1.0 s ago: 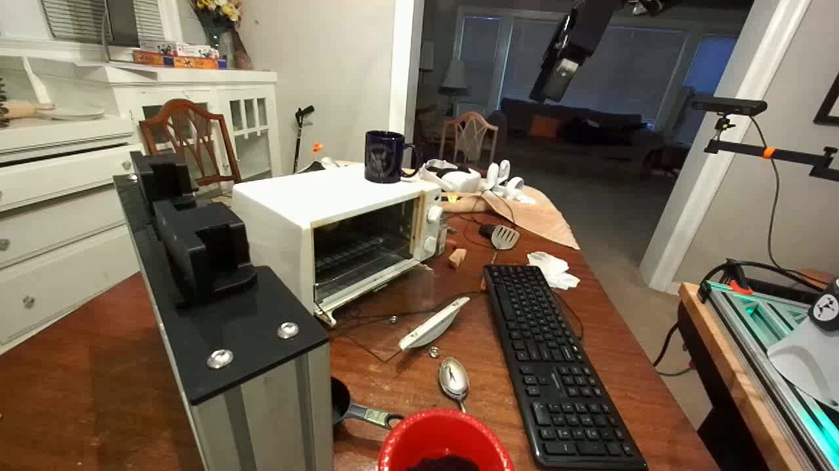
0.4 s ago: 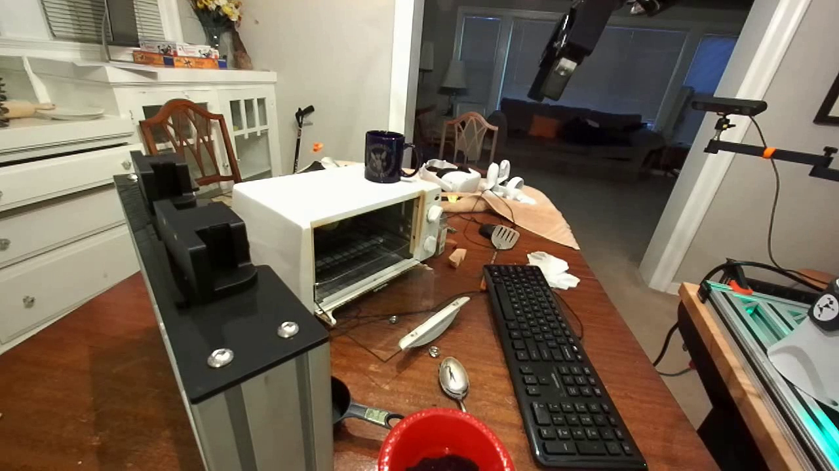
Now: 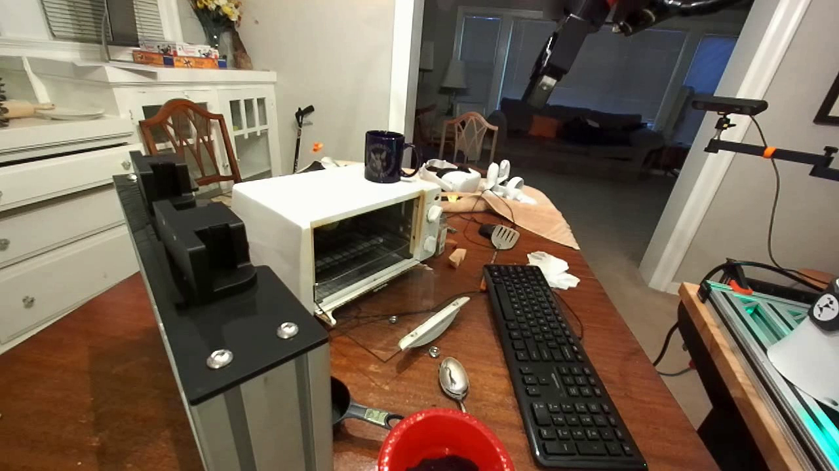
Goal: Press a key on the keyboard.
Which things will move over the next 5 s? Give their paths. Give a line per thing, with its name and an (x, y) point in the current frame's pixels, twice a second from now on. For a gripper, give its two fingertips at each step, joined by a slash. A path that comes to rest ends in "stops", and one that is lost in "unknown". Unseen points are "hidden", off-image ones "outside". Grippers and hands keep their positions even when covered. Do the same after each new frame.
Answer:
gripper: (524, 109)/(533, 111) (505, 146)/(507, 154) (508, 187)/(508, 187) (508, 195)/(508, 195) (510, 211)/(510, 211) (505, 240)/(505, 240) (496, 250)/(496, 250) (493, 250)/(493, 250) (489, 257)/(489, 258) (488, 262)/(488, 263) (490, 265)/(490, 265)

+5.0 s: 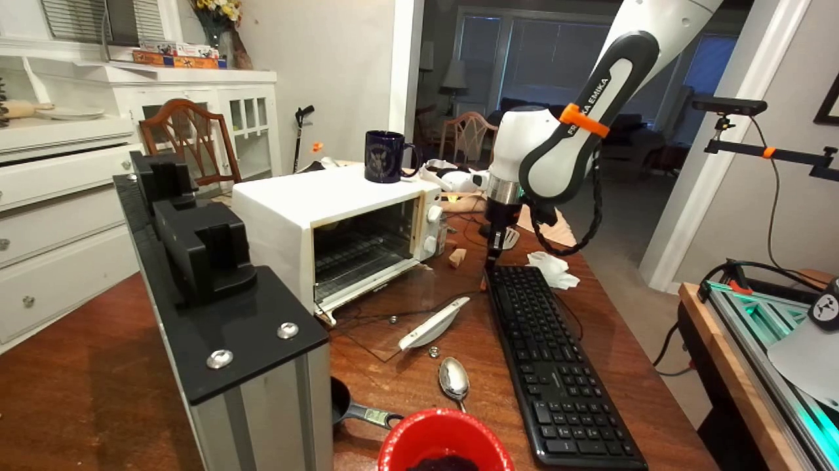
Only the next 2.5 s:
gripper: (490, 265)/(490, 265) (490, 265)/(490, 266) (490, 265)/(490, 265) (490, 260)/(490, 261) (493, 241)/(491, 249) (512, 220)/(509, 238)

